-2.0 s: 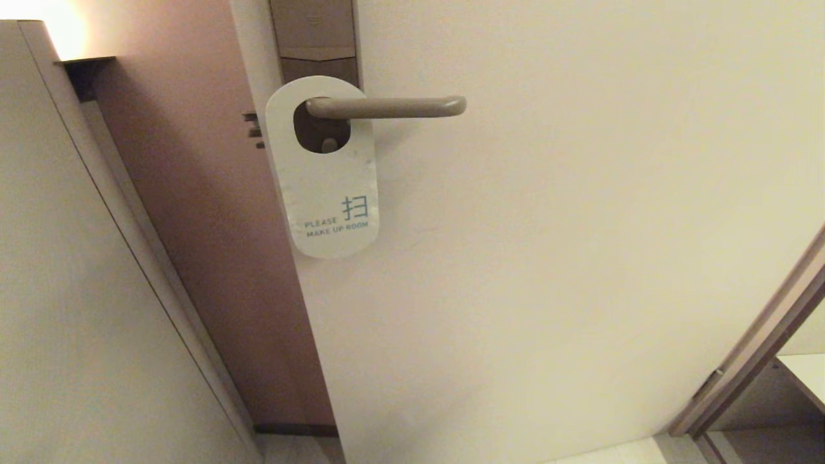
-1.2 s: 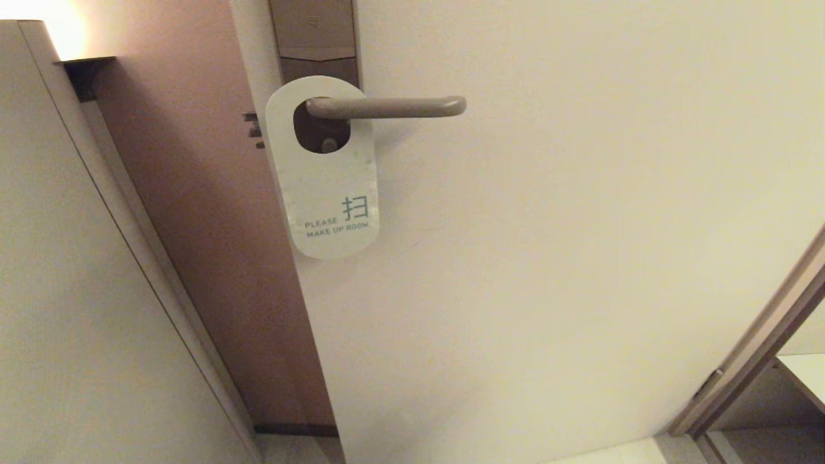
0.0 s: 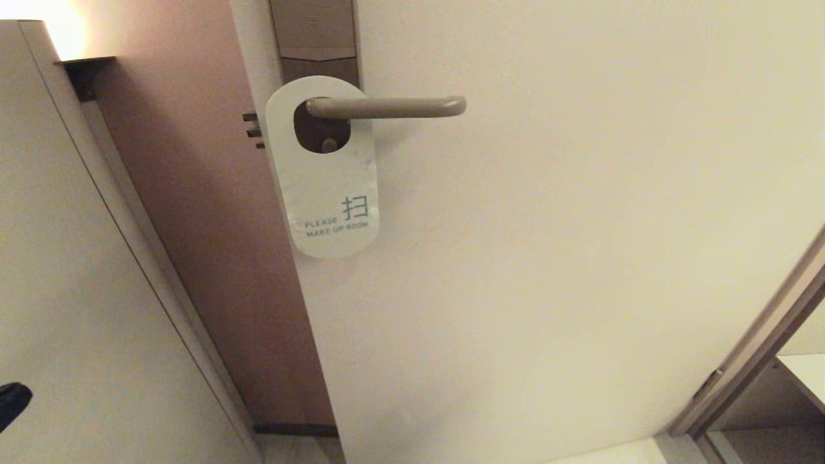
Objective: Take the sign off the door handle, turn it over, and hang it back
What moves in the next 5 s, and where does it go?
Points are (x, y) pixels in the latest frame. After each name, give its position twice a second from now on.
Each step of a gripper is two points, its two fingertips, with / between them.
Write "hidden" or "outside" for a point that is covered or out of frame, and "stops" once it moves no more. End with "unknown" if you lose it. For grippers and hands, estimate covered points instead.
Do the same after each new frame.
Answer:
robot's left gripper: (18, 390)/(19, 391) (114, 345)/(115, 346) (156, 319)/(157, 319) (150, 261)/(150, 262) (190, 259)/(189, 260) (207, 252)/(206, 253) (208, 232)/(199, 247) (213, 214)/(193, 246) (239, 203)/(216, 237) (265, 195)/(241, 229) (290, 194)/(268, 228)

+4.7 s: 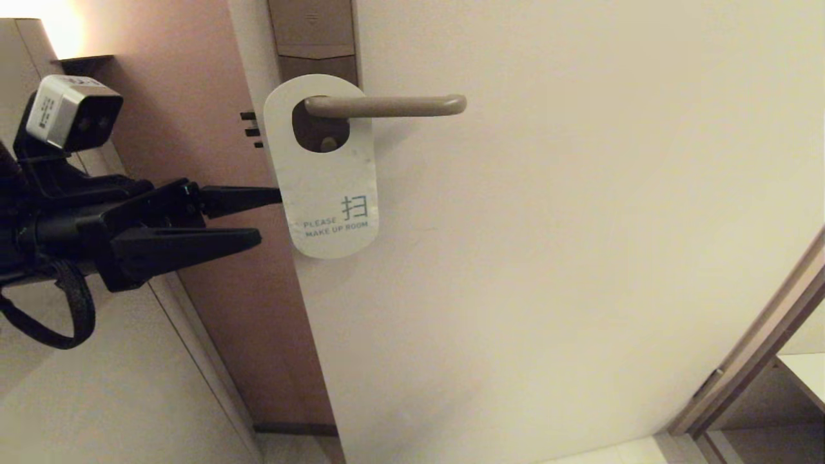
white door hanger sign: (325, 169) (325, 169) (325, 169) (325, 169) (325, 168) (325, 164) (319, 163) (325, 160) (340, 158) (360, 158) (377, 158)
robot's left gripper: (280, 198)/(256, 234) (295, 188)/(276, 219) (315, 188)/(298, 222) (333, 182)/(324, 213) (342, 181)/(334, 215) (345, 183)/(342, 203) (340, 185)/(340, 186) (339, 171)/(339, 172) (361, 185)/(362, 186) (379, 174)/(380, 175) (389, 181)/(391, 181)

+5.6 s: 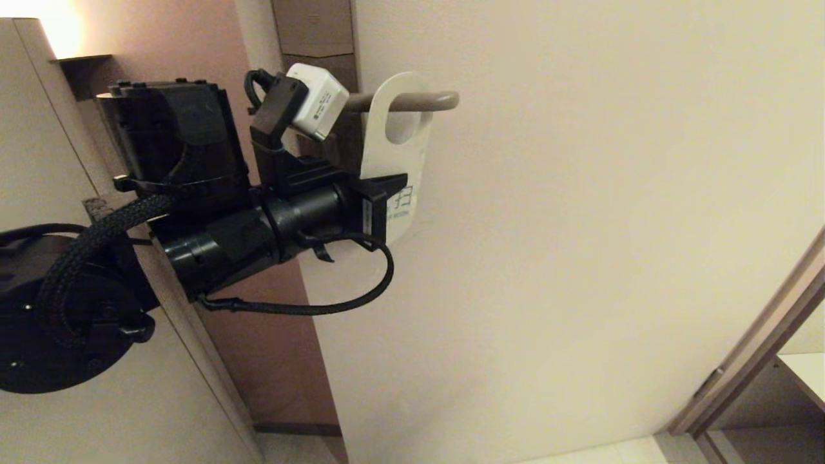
white door hanger sign: (392, 161) (404, 155) (420, 152) (442, 151) (471, 163) (502, 190) (527, 210) (507, 191) (501, 192) (503, 194) (512, 195)
robot's left gripper: (398, 178)/(400, 179) (411, 180)/(413, 181) (425, 173)/(427, 174) (440, 168)/(442, 169) (485, 182)/(487, 183) (518, 217)/(521, 219) (537, 256)/(540, 259) (515, 235)/(517, 237) (523, 239)/(525, 240) (527, 241)/(529, 243) (534, 248)/(536, 250)
robot's right gripper: outside outside outside outside outside outside outside outside outside outside (773, 345)/(774, 344)

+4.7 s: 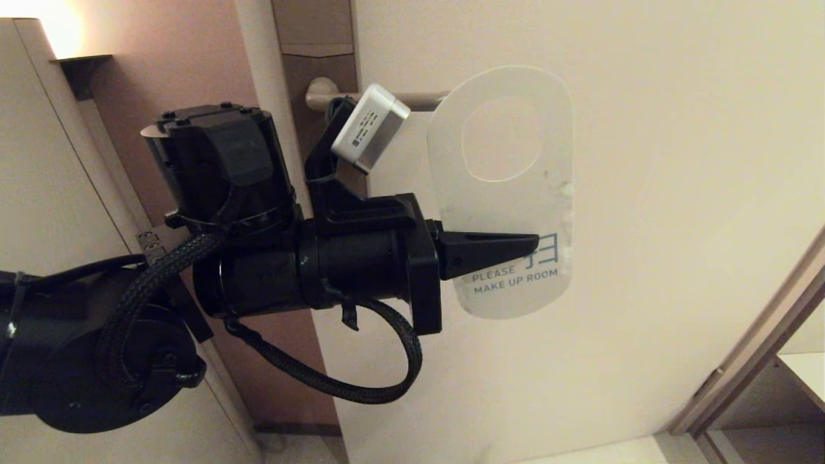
white door hanger sign: (504, 193) (516, 196) (528, 198) (545, 203) (566, 213) (584, 223) (602, 233) (605, 237) (614, 250) (620, 252) (623, 254)
robot's left gripper: (527, 240)/(529, 242) (535, 251)/(537, 253) (546, 264)/(548, 267) (566, 247)/(568, 248) (585, 260)/(587, 262) (599, 268)/(602, 270) (618, 283)/(621, 286) (622, 287)/(625, 290) (627, 302)/(630, 305) (636, 308)/(639, 311) (639, 320)/(642, 323)
robot's right gripper: outside (737, 362)/(737, 360) (670, 377)/(660, 348) (623, 366)/(604, 297) (599, 398)/(569, 303) (580, 402)/(548, 297) (577, 410)/(544, 301) (573, 411)/(542, 304) (571, 403)/(542, 299) (570, 397)/(543, 295) (561, 357)/(552, 322)

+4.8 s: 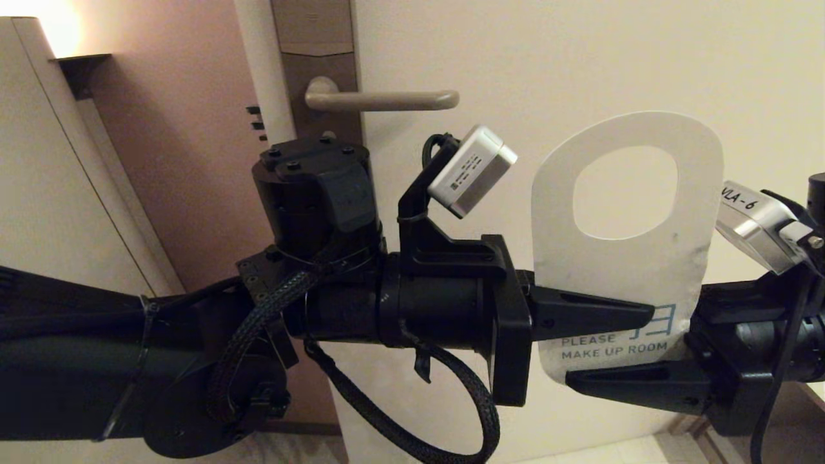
white door hanger sign: (624, 254) (622, 254) (607, 253) (595, 253) (604, 260) (623, 272) (657, 279) (688, 279) (699, 267) (720, 284) (729, 281)
robot's left gripper: (638, 310)/(641, 313) (641, 328)/(644, 331) (628, 320)/(652, 348) (600, 297)/(664, 372) (578, 295)/(657, 398) (531, 300)/(602, 426) (486, 331)/(523, 443) (413, 335)/(414, 337) (268, 325)/(268, 327) (193, 352)/(195, 353) (156, 396)/(158, 397)
robot's right gripper: (564, 372)/(548, 309) (558, 341)/(557, 338) (558, 339)/(557, 336) (559, 344)/(558, 341) (561, 343)/(560, 340) (578, 355)/(577, 352) (608, 355)/(607, 352) (633, 350)/(632, 348) (647, 328)/(647, 326) (664, 339)/(664, 337) (673, 335)/(674, 333)

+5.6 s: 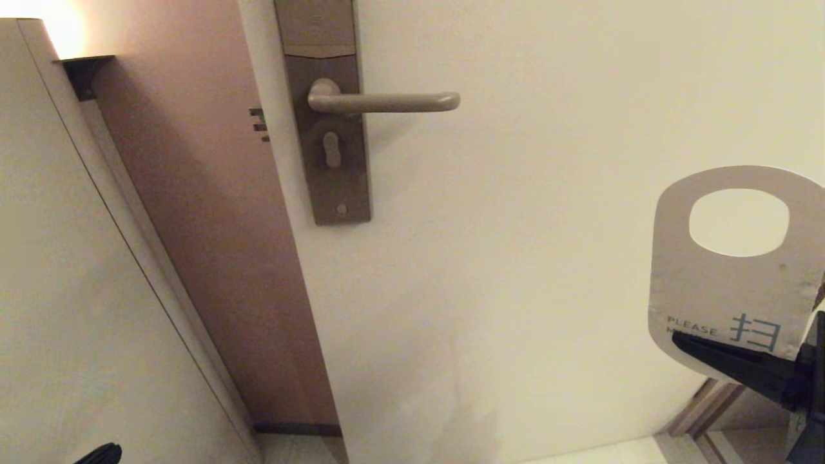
white door hanger sign: (737, 276) (725, 276) (721, 276) (723, 283) (730, 278) (740, 267) (747, 255) (745, 222) (715, 186) (662, 154) (609, 122)
robot's left gripper: (111, 452)/(112, 453) outside outside outside outside stops
robot's right gripper: (675, 331)/(676, 329) (666, 328)/(667, 326) (664, 331)/(665, 329) (667, 336)/(668, 334) (670, 354)/(671, 352) (679, 334)/(680, 332) (684, 315)/(685, 313) (685, 290)/(686, 288) (660, 250)/(661, 248) (606, 218)/(607, 217) (561, 203)/(562, 202)

